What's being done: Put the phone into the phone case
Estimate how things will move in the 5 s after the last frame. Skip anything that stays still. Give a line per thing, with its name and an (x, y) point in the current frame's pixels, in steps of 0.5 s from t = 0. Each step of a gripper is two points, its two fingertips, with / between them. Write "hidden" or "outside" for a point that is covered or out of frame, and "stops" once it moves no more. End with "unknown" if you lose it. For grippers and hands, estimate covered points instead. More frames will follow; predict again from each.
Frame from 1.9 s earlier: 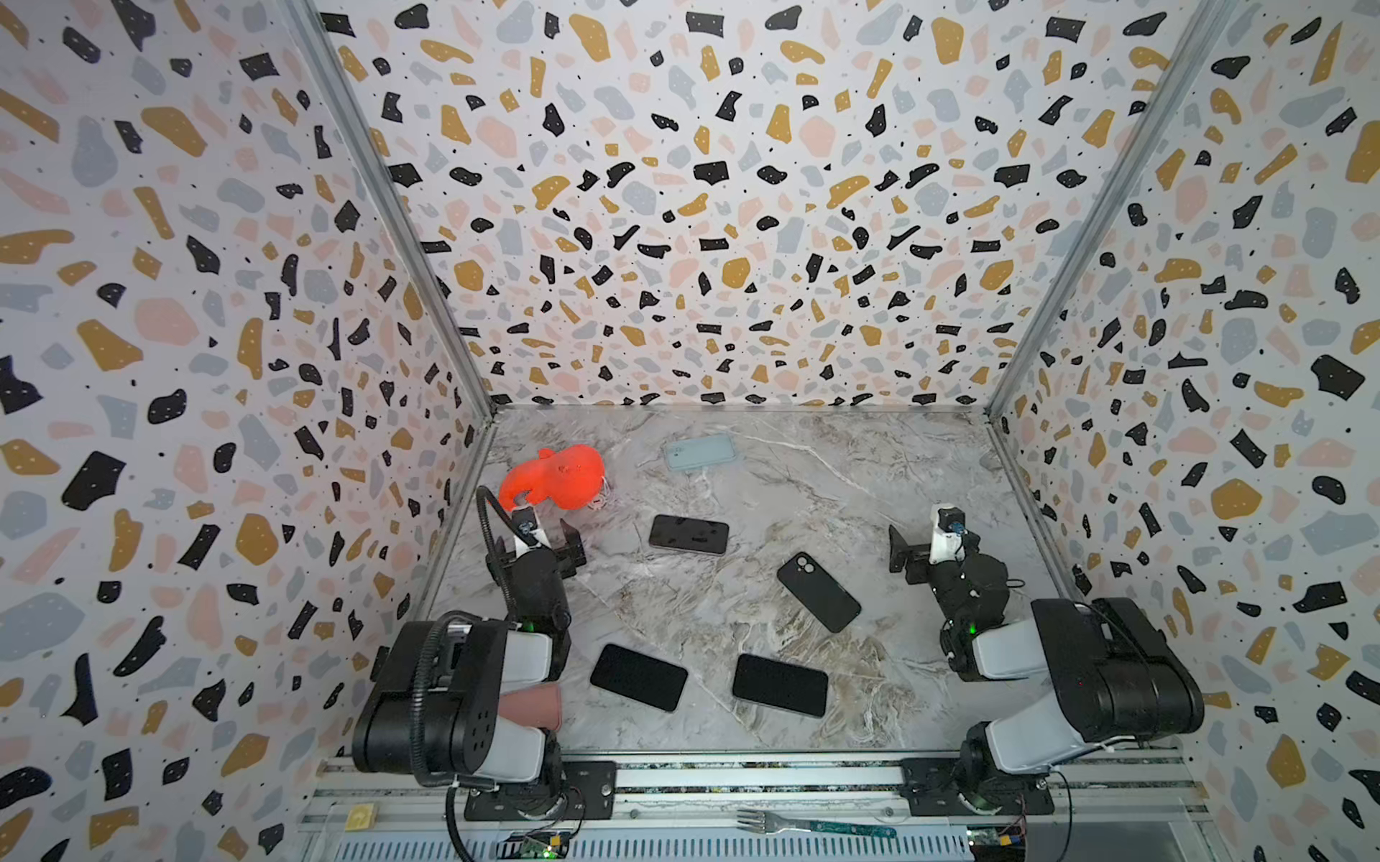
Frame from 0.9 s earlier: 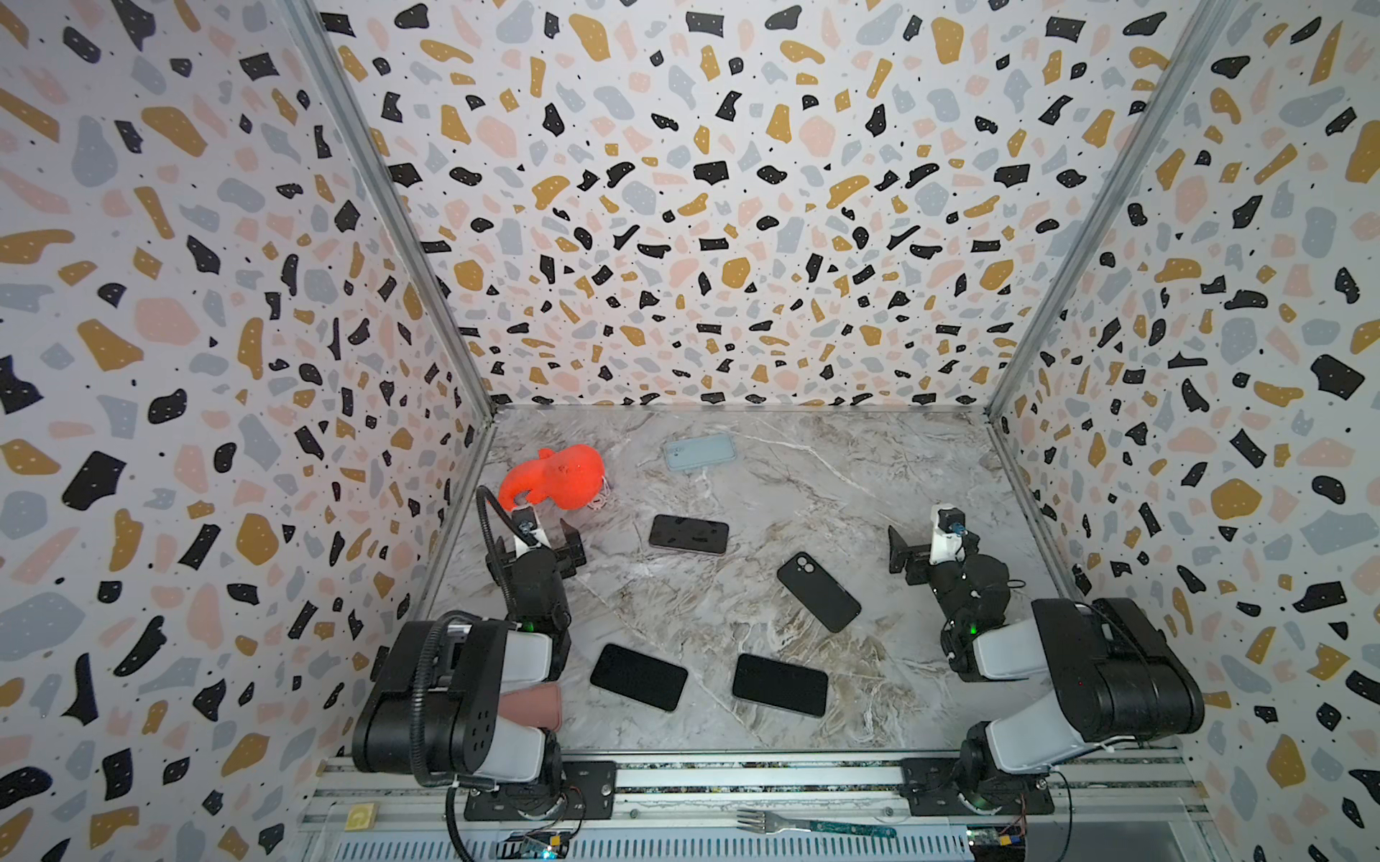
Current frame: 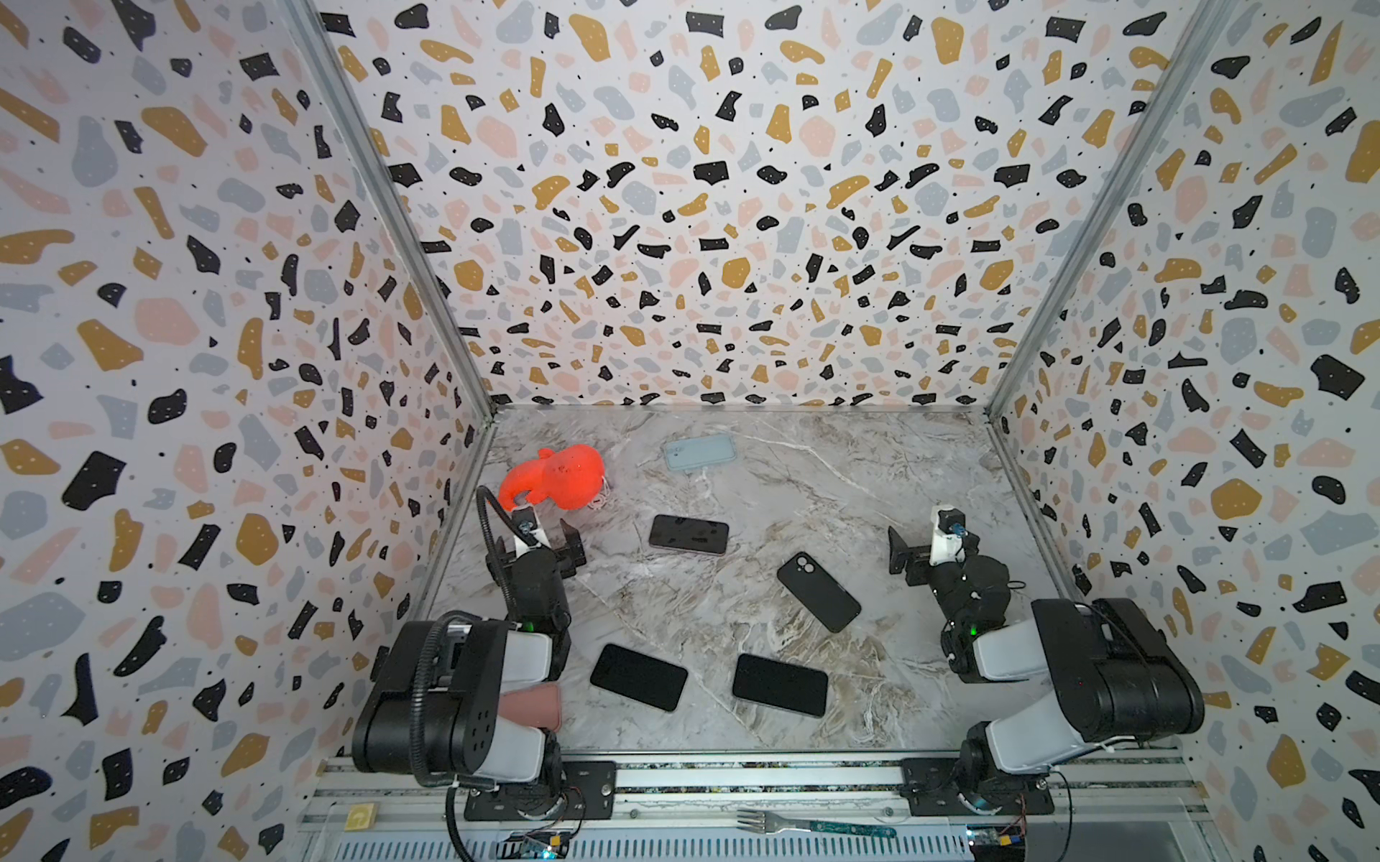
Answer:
robot's left gripper: (503, 539)/(559, 523) (503, 539)/(559, 524) (497, 536)/(554, 519) (524, 495)/(579, 472) (630, 521)/(683, 510) (689, 559)/(736, 554) (694, 569)/(741, 566) (693, 573)/(739, 571) stops
robot's right gripper: (894, 526)/(944, 518) (893, 526)/(944, 518) (894, 527)/(946, 519) (871, 494)/(926, 487) (837, 557)/(886, 551) (825, 575)/(861, 567) (830, 579)/(849, 574) (825, 581)/(834, 579) stops

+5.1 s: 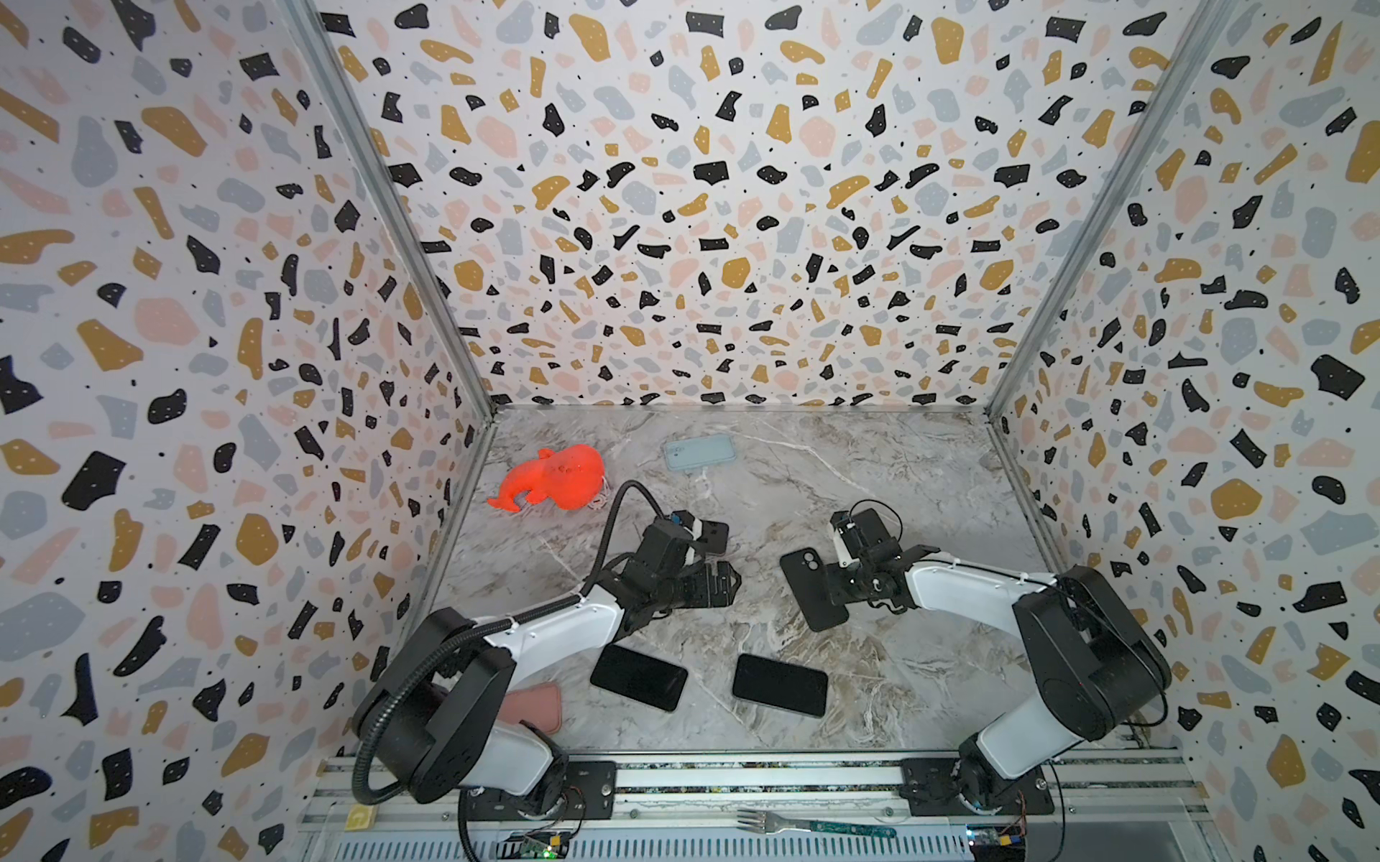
robot's left gripper: (693, 583)/(740, 581) (694, 586)/(740, 584) (695, 590)/(741, 587) (693, 594)/(739, 591) (697, 607)/(744, 605) (703, 629)/(749, 627) (701, 637)/(747, 637) (690, 646)/(737, 646) (679, 647)/(726, 645) (676, 646)/(723, 641) (690, 648)/(732, 641)
robot's right gripper: (832, 581)/(832, 581) (840, 573)/(840, 573) (823, 584)/(823, 584) (800, 579)/(808, 580) (791, 576)/(818, 568) (781, 640)/(801, 606) (794, 678)/(798, 630) (787, 705)/(789, 650) (781, 714)/(784, 662) (772, 713)/(775, 665) (768, 700)/(773, 659)

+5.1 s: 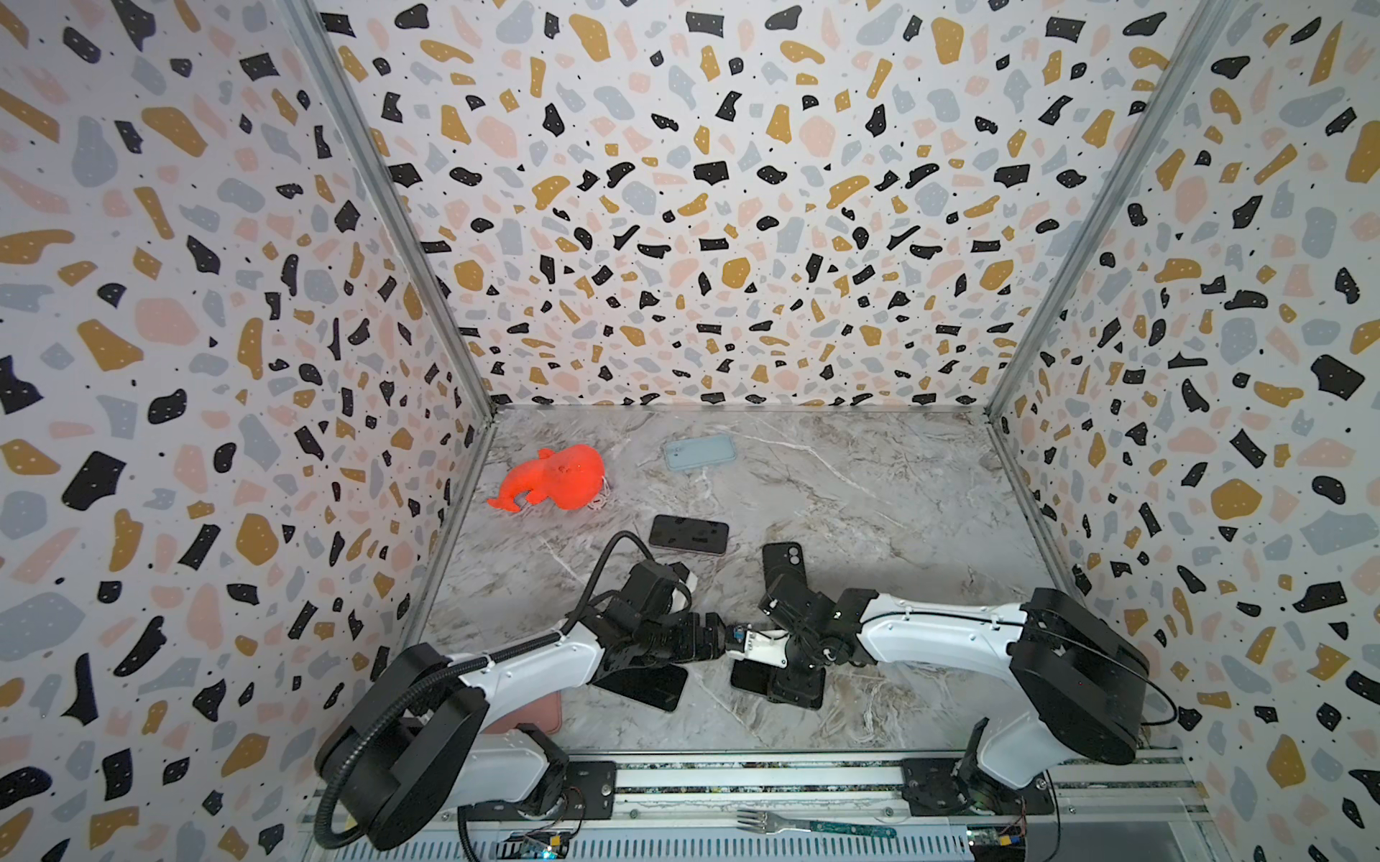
black smartphone: (778, 679) (774, 672) (770, 666) (768, 662) (772, 658) (774, 643) (776, 627) (786, 606) (800, 582) (810, 567) (813, 569)
robot's left gripper: (693, 649)/(734, 642) (717, 660)/(745, 649) (728, 663)/(747, 653) (733, 661)/(741, 656) (738, 656)/(740, 655) (741, 650)/(743, 649) (747, 628)/(749, 627) (756, 608)/(757, 607) (770, 587)/(771, 586) (778, 571)/(779, 570) (780, 572)/(780, 571)
robot's right gripper: (768, 697)/(774, 656) (763, 691)/(770, 651) (759, 684)/(766, 644) (755, 679)/(763, 639) (756, 675)/(766, 634) (758, 654)/(773, 608) (793, 597)/(827, 573) (842, 589)/(862, 592) (846, 601)/(854, 607) (847, 590)/(851, 594) (847, 580)/(848, 582)

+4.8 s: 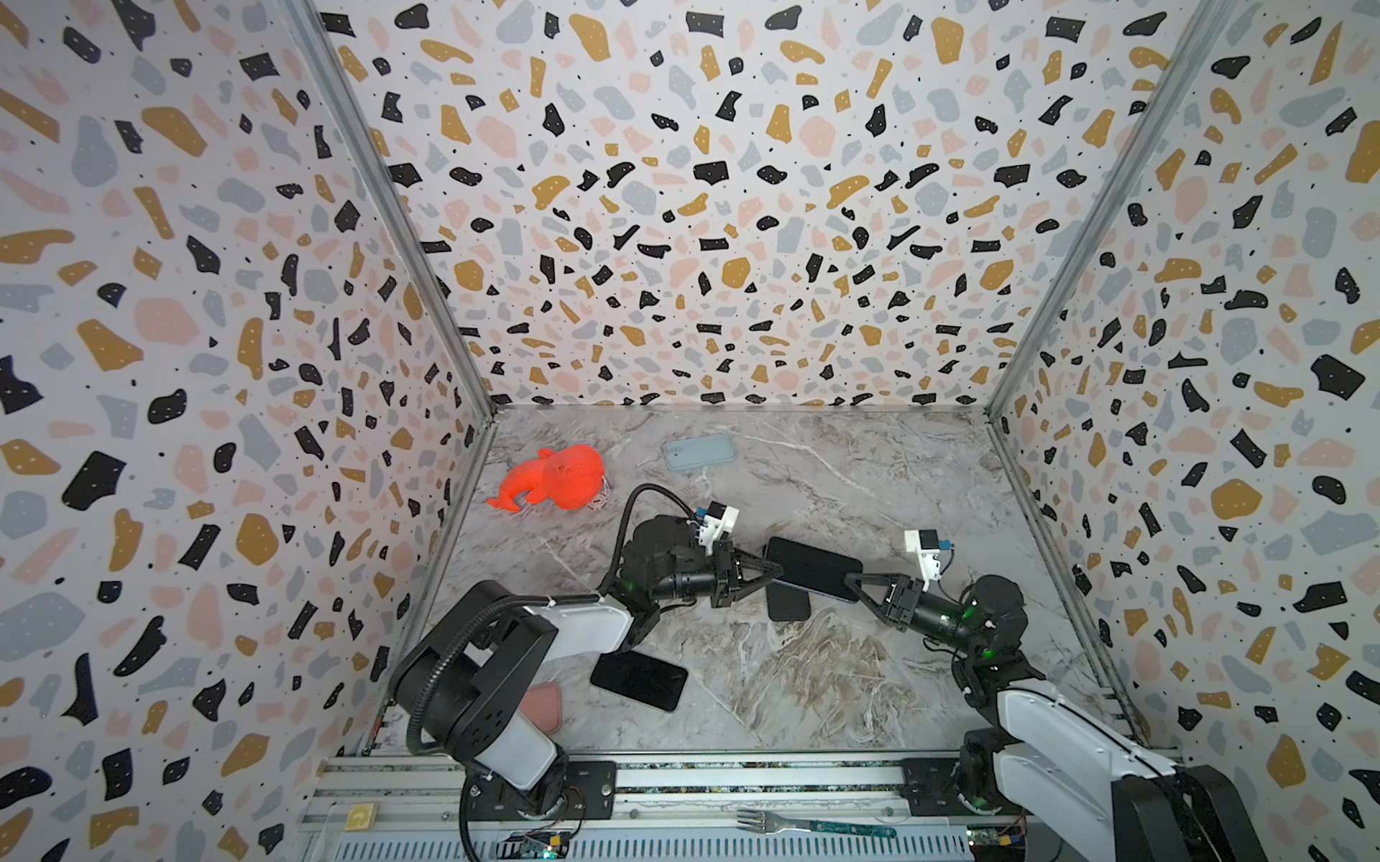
black smartphone: (813, 569) (813, 569) (815, 578) (831, 576) (847, 574) (864, 574) stops
robot's left gripper: (780, 573)/(780, 572) (779, 576)/(780, 575) (768, 589)/(778, 586) (741, 586)/(763, 587) (750, 546)/(776, 556) (782, 530)/(800, 544) (779, 544)/(795, 557) (778, 537)/(793, 548) (777, 540)/(788, 548) (777, 542)/(780, 544) (766, 557)/(766, 557)
robot's right gripper: (847, 581)/(847, 583) (848, 581)/(848, 583) (850, 583)/(850, 583) (859, 576)/(860, 576) (884, 569)/(885, 570) (894, 578)/(895, 579) stops

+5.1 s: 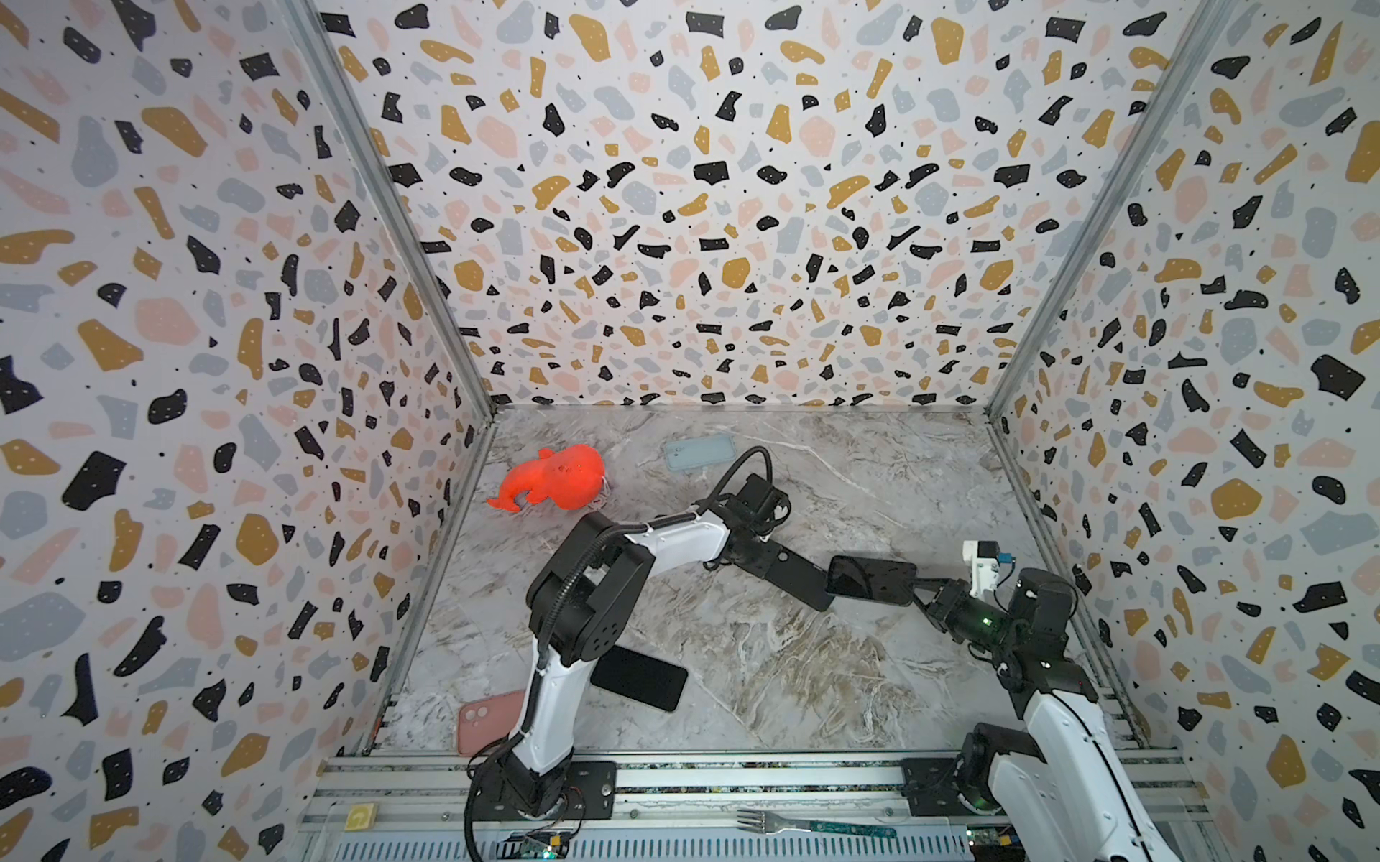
black phone case: (793, 575) (780, 585) (767, 595) (756, 606) stops
black smartphone: (871, 578) (852, 584) (833, 591) (816, 597) (806, 603) (793, 609) (784, 610) (776, 612) stops
robot's left gripper: (763, 560)/(764, 560) (736, 580)/(737, 580) (715, 595)/(715, 595) (713, 611)/(714, 611) (707, 614)/(714, 613) (697, 593)/(721, 589) (704, 596)/(729, 592) (706, 608)/(730, 604) stops
robot's right gripper: (903, 581)/(904, 582) (892, 584)/(893, 586) (862, 594)/(863, 595) (846, 597)/(847, 598) (834, 601)/(836, 602) (823, 603)/(824, 605) (811, 605)/(812, 606) (807, 604)/(808, 606) (804, 600)/(806, 601) stops

